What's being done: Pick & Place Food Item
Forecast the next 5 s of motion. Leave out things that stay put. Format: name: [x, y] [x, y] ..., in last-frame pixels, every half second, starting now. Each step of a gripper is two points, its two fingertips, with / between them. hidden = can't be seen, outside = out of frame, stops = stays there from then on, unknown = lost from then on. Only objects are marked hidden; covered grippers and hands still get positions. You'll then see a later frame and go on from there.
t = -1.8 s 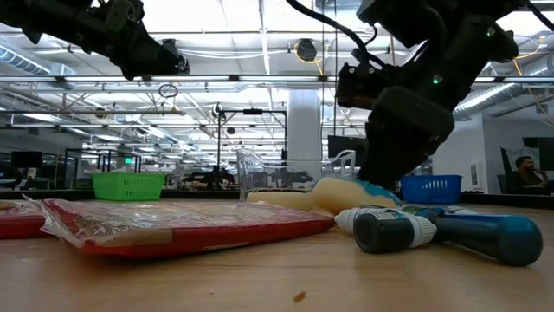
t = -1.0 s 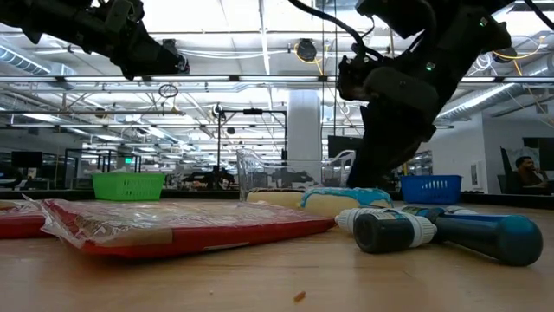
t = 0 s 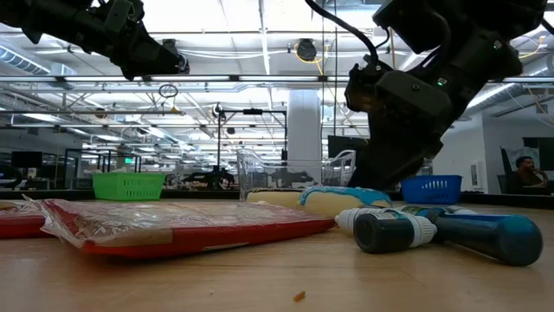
blue frosted donut: [346, 204] [346, 202] [346, 201] [342, 199] [334, 188] [329, 129] [336, 101] [350, 105] [378, 120] [416, 148] [431, 168]
robot's right gripper: [352, 192]/[356, 199] [352, 192]/[355, 197] [352, 193]/[355, 197] [352, 194]/[354, 196] [337, 176]/[338, 177] [332, 118]/[332, 121] [342, 74]/[342, 78] [350, 84]/[351, 86] [378, 111]/[380, 112] [428, 134]/[430, 134] [435, 162]/[438, 162]

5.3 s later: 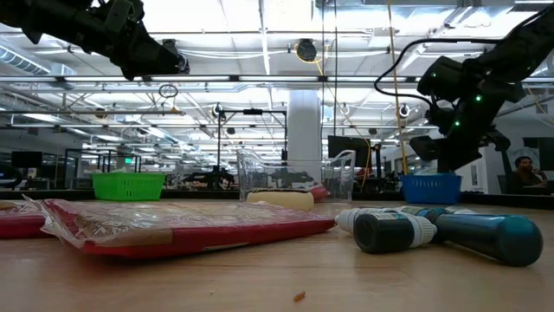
robot's right gripper: [443, 172]/[446, 172] [439, 171]/[443, 170] [431, 169]/[445, 168] [424, 165]/[440, 164] [424, 152]/[439, 153] [372, 120]/[381, 128] [338, 91]/[342, 104] [311, 56]/[311, 74] [274, 147]/[286, 152] [282, 184]/[294, 183] [293, 193]/[304, 198]

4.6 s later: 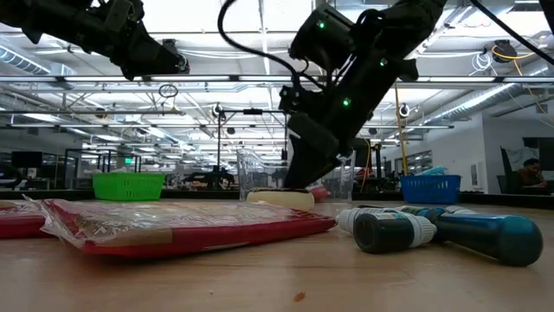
chocolate frosted donut: [280, 200] [284, 188] [287, 181] [289, 178] [290, 177] [291, 177] [292, 177] [292, 177] [295, 166] [311, 113] [349, 91]
robot's right gripper: [290, 189]/[300, 187] [294, 193]/[304, 199] [297, 192]/[301, 198] [298, 191]/[297, 196] [301, 187]/[298, 194] [296, 160]/[292, 169] [300, 147]/[292, 158] [298, 150]/[293, 156] [296, 151]/[294, 154] [304, 90]/[303, 92] [353, 76]/[353, 76]

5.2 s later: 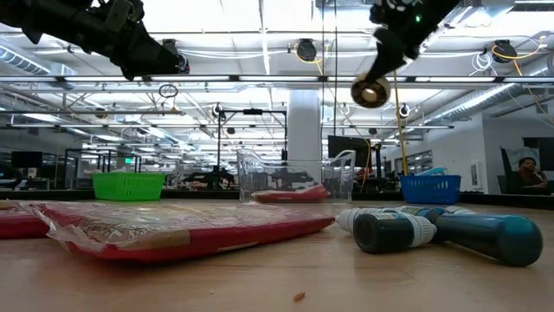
blue frosted donut: [430, 177] [430, 177] [430, 177] [430, 177] [431, 178] [426, 178] [424, 178] [424, 178] [424, 178] [417, 177] [413, 177]
chocolate frosted donut: [370, 91] [413, 140] [433, 155] [434, 158] [436, 164] [416, 152] [399, 152] [404, 147] [414, 139] [418, 145] [415, 145]
blue plastic basket: [431, 189] [431, 189] [431, 189] [431, 189] [431, 189] [426, 189] [425, 189] [425, 189] [425, 189] [420, 189] [416, 189]
robot's right gripper: [370, 82]/[371, 82] [409, 132]/[410, 132] [426, 144]/[427, 144] [427, 147]/[428, 147] [429, 155]/[431, 155] [411, 137]/[413, 137] [391, 134]/[393, 135] [380, 132]/[381, 133] [417, 128]/[418, 128] [421, 137]/[422, 138] [414, 120]/[415, 121]

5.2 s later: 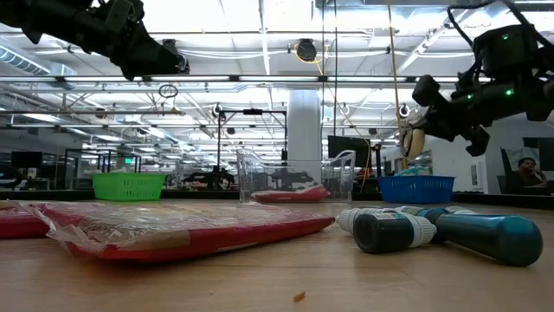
chocolate frosted donut: [412, 142] [417, 155] [415, 155] [400, 167] [385, 180] [388, 188] [397, 195] stops
robot's right gripper: [414, 127]/[415, 128] [417, 142]/[419, 143] [412, 139]/[424, 143] [410, 134]/[422, 137] [398, 126]/[409, 130] [374, 135]/[382, 137] [401, 181]/[406, 180] [400, 194]/[405, 191] [405, 181]/[412, 183] [405, 190]/[415, 192] [409, 185]/[426, 189]

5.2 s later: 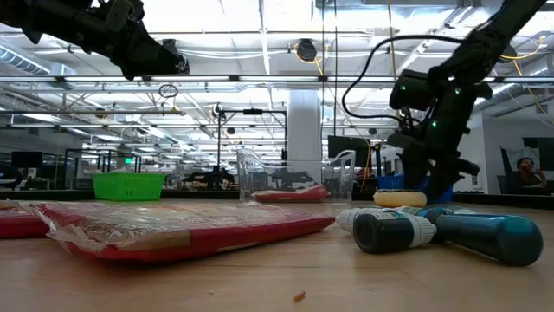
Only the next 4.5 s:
chocolate frosted donut: [400, 198] [382, 174] [365, 149] [369, 128] [420, 139] [432, 156] [428, 157] [430, 166] [425, 170] [419, 169]
robot's right gripper: [408, 197]/[427, 202] [393, 195]/[405, 203] [377, 179]/[379, 181] [372, 120]/[373, 121] [425, 132]/[427, 131] [433, 152]/[435, 151] [433, 153]/[434, 151] [434, 157]/[435, 156] [427, 167]/[429, 166] [416, 163]/[426, 156]

